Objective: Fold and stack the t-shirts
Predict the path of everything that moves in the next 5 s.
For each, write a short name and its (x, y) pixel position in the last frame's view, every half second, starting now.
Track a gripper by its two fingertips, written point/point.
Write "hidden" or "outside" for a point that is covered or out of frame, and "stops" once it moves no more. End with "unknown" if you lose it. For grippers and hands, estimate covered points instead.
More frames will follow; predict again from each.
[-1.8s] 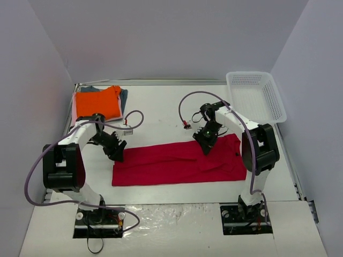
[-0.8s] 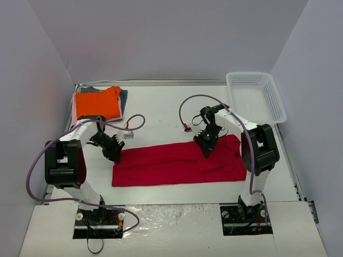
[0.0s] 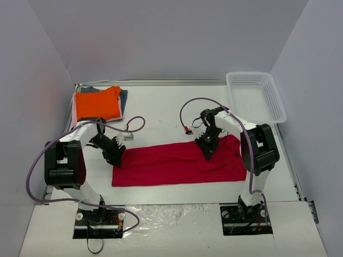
red t-shirt: (182, 163) (182, 163) (182, 163) (182, 163) (182, 163) (183, 163) (183, 163) (182, 161) (177, 155) (176, 146) (179, 145)
robot's left gripper: (119, 164)/(120, 167) (118, 161)/(120, 165) (118, 166)/(118, 166) (117, 168)/(117, 168) (115, 178)/(115, 180) (114, 170)/(114, 172) (125, 160)/(125, 161) (123, 161)/(123, 162) (123, 162)/(123, 163) (133, 166)/(133, 167) (155, 175)/(155, 175)
robot's right gripper: (207, 161)/(207, 161) (207, 161)/(207, 161) (207, 161)/(207, 161) (208, 161)/(208, 161) (208, 162)/(208, 162) (212, 163)/(212, 163) (222, 166)/(222, 166) (223, 165)/(223, 165) (218, 150)/(218, 150) (206, 123)/(206, 123) (196, 111)/(197, 111)

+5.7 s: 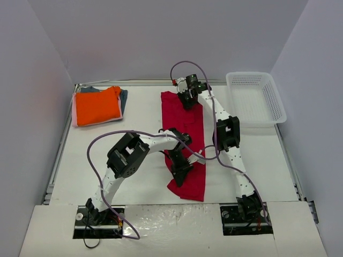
red t-shirt: (184, 146) (183, 143) (182, 141) (182, 140) (182, 140) (181, 140) (179, 138) (178, 130) (179, 126) stops
robot's left gripper: (180, 188)/(180, 188) (176, 183)/(176, 183) (169, 150)/(168, 151) (161, 150)/(160, 152) (135, 126)/(136, 127) (135, 136)/(135, 137) (131, 137)/(132, 137) (129, 136)/(130, 137) (128, 138)/(129, 139) (119, 135)/(120, 136) (100, 131)/(103, 132)
robot's right gripper: (184, 109)/(185, 107) (184, 108)/(185, 107) (189, 104)/(191, 103) (190, 128)/(193, 125) (194, 148)/(195, 147) (187, 149)/(187, 149) (185, 144)/(185, 144) (184, 129)/(184, 129) (185, 128)/(187, 126) (189, 143)/(192, 139) (171, 163)/(172, 157)

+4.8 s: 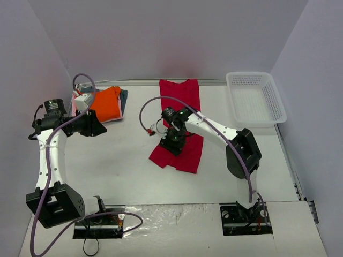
red t-shirt: (180, 127) (180, 127) (180, 127) (181, 128) (184, 131) stops
robot's left gripper: (105, 130)/(107, 131) (97, 131)/(101, 131) (96, 131)/(101, 132) (95, 131)/(101, 132) (94, 131)/(101, 132) (97, 134)/(105, 136) (128, 142)/(131, 149) (149, 160)/(150, 166) (163, 168)/(163, 174) (166, 171)/(165, 178) (167, 173)/(167, 179)
robot's right gripper: (176, 156)/(177, 151) (170, 164)/(171, 159) (165, 167)/(166, 162) (168, 166)/(168, 166) (177, 177)/(177, 176) (183, 180)/(183, 171) (204, 147)/(209, 140) (222, 138)/(231, 133) stops

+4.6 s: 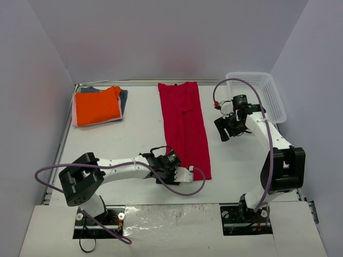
robot's left gripper: (166, 173)/(165, 179) (168, 175)/(168, 176) (166, 177)/(166, 178) (167, 178)/(167, 178) (166, 172)/(166, 172) (166, 174)/(166, 174) (167, 174)/(167, 174) (166, 174)/(166, 174) (166, 173)/(166, 173) (165, 172)/(165, 172) (164, 170)/(164, 171)
robot's right gripper: (223, 140)/(232, 136) (223, 141)/(232, 136) (224, 145)/(234, 136) (221, 152)/(228, 138) (214, 162)/(214, 152) (208, 177)/(207, 168) (202, 184)/(199, 175) (205, 180)/(204, 173) (206, 182)/(205, 176) (204, 178)/(204, 178) (203, 174)/(203, 174)

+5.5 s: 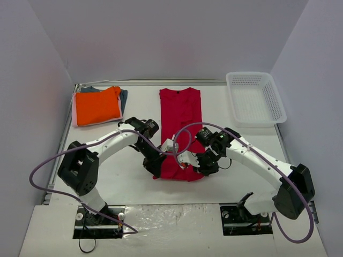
red t-shirt: (181, 134) (181, 131) (181, 129) (181, 127) (181, 125) stops
robot's left gripper: (159, 178)/(159, 178) (161, 165)/(161, 166) (162, 154)/(162, 154) (164, 142)/(164, 142) (165, 135)/(165, 135) (164, 131)/(164, 131) (164, 127)/(164, 127) (162, 121)/(165, 126) (154, 119)/(158, 128) (150, 144)/(152, 155) (159, 149)/(161, 159)
robot's right gripper: (204, 176)/(204, 176) (203, 168)/(203, 168) (203, 155)/(203, 155) (202, 142)/(202, 142) (202, 134)/(202, 134) (201, 131)/(201, 131) (200, 128)/(200, 128) (198, 126)/(198, 119) (201, 119)/(203, 113) (208, 137)/(212, 132) (215, 140)/(220, 135)

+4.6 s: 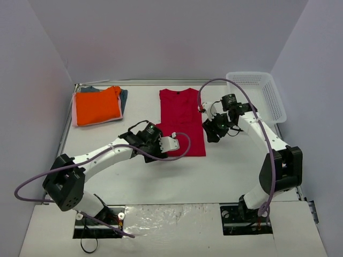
robot's left gripper: (150, 145)/(153, 156) (159, 149)/(162, 158) (158, 151)/(160, 159) (159, 151)/(159, 153) (160, 153)/(160, 153) (159, 156)/(159, 156) stops
robot's right gripper: (209, 141)/(213, 136) (215, 140)/(221, 135) (216, 140)/(221, 135) (216, 140)/(221, 135) (215, 141)/(219, 137) (213, 156)/(216, 146) (206, 160)/(207, 152) (200, 165)/(200, 159) (199, 164)/(199, 159) (200, 161)/(200, 158) (202, 161)/(202, 156)

